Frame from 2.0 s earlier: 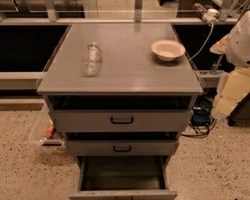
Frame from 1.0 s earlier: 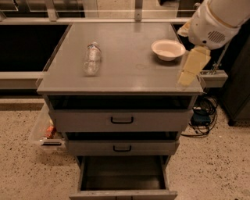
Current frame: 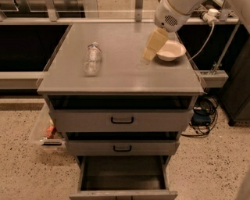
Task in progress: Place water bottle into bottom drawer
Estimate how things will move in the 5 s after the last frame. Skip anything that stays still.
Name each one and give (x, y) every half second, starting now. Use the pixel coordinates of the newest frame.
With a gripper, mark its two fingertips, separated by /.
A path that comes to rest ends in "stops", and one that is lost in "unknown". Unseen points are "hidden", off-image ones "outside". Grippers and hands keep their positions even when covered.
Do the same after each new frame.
robot gripper with yellow fingers: (145, 62)/(156, 19) (132, 60)/(145, 18) (134, 61)/(147, 19) (114, 62)/(128, 22) (95, 64)/(108, 25) (80, 66)/(94, 29) (77, 67)/(91, 30) (84, 55)/(100, 19) (85, 56)/(108, 25) (82, 61)/(111, 36) (78, 61)/(107, 34)

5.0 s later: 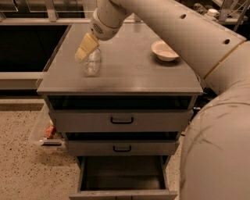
clear plastic water bottle: (93, 59) (93, 59) (93, 59) (93, 59) (93, 59) (93, 59) (93, 59) (93, 56) (92, 55) (92, 55) (94, 53)
robot gripper with yellow fingers: (78, 61)/(107, 34) (75, 61)/(104, 34) (75, 63)/(103, 38) (75, 67)/(105, 44) (75, 71)/(106, 50) (80, 73)/(108, 53) (82, 74)/(107, 56) (86, 72)/(103, 60) (87, 72)/(102, 61) (88, 71)/(102, 61) (90, 71)/(104, 61)

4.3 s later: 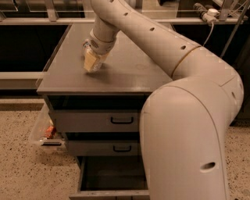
clear plastic water bottle: (92, 55) (94, 54) (95, 52) (101, 54) (120, 61) (132, 60) (136, 59) (162, 76) (178, 100) (169, 115) (166, 119)
robot gripper with yellow fingers: (87, 71)/(102, 61) (89, 71)/(104, 61) (92, 70)/(106, 61) (96, 73)/(111, 64) (110, 84)/(127, 74) (120, 87)/(138, 76) (125, 87)/(143, 76) (150, 106)/(165, 96) (166, 127)/(178, 119) (157, 135)/(166, 130) (154, 138)/(163, 134)

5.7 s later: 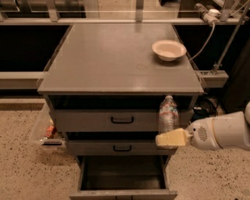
clear plastic water bottle: (169, 123) (163, 142) (162, 162) (163, 162) (156, 161) (147, 165) (143, 177) (143, 182) (144, 181) (145, 180) (146, 178)
robot gripper with yellow fingers: (157, 141)/(164, 140) (153, 154)/(160, 158) (154, 169)/(160, 177) (154, 169)/(161, 177) (150, 168)/(156, 175) (144, 168)/(150, 177) (140, 176)/(146, 187) (140, 180)/(147, 192) (140, 180)/(147, 191) (141, 179)/(147, 190) (141, 177)/(148, 188)

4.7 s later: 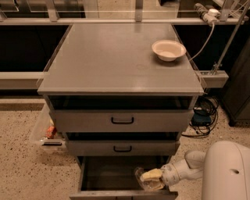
clear plastic water bottle: (145, 179) (146, 177) (147, 176) (147, 175) (146, 175) (145, 173) (144, 171) stops
robot gripper with yellow fingers: (141, 178)/(148, 189) (141, 176)/(148, 187) (141, 175)/(147, 186) (140, 175)/(146, 185) (139, 175)/(145, 185) (137, 174)/(143, 183) (136, 172)/(142, 180) stops

